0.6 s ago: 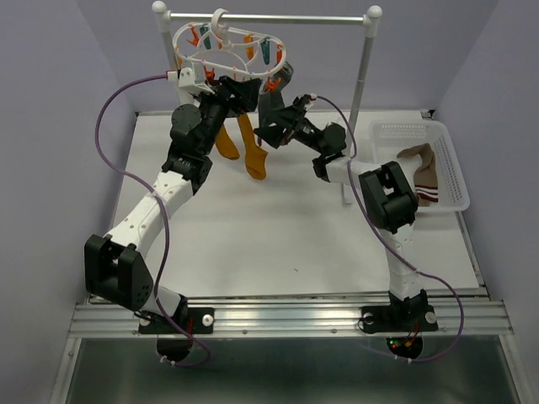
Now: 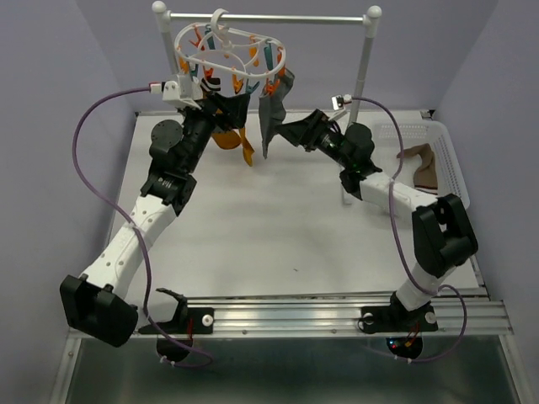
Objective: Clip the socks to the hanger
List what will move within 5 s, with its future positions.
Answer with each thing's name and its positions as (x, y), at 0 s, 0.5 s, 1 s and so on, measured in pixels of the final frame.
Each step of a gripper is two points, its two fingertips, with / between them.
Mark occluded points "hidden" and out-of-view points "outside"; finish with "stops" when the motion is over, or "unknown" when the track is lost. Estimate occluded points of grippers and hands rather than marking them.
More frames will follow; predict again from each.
white sock: (191, 99) (191, 98) (191, 98) (191, 98) (191, 98) (191, 98) (191, 98) (190, 94) (192, 90) stops
robot's left gripper: (222, 95)/(248, 93) (175, 127)/(204, 114) (140, 147)/(164, 126) (148, 148)/(173, 131) (180, 140)/(208, 136) (220, 112)/(250, 115) (208, 106)/(241, 107) (203, 119)/(236, 123) (205, 114)/(237, 120) (219, 102)/(251, 112) (228, 93)/(259, 104)
robot's right gripper: (275, 125)/(285, 129) (331, 143)/(353, 151) (393, 135)/(414, 152) (408, 148)/(428, 168) (397, 144)/(419, 160) (349, 135)/(374, 133) (281, 138)/(298, 122) (272, 59)/(287, 61) (272, 58)/(277, 60) (269, 60)/(272, 62) (266, 63)/(268, 65)

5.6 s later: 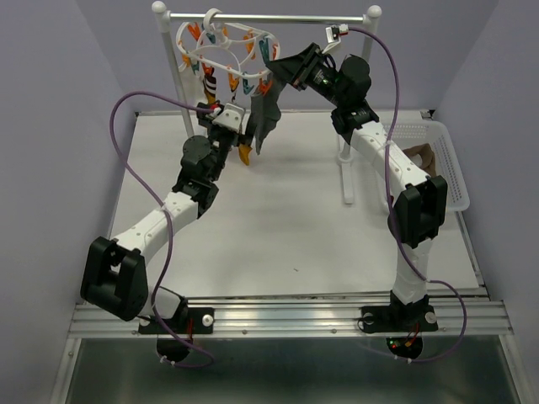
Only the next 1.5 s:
robot's left gripper: (219, 101)/(250, 113) (220, 99)/(250, 111) (232, 85)/(257, 96) (240, 81)/(263, 94)

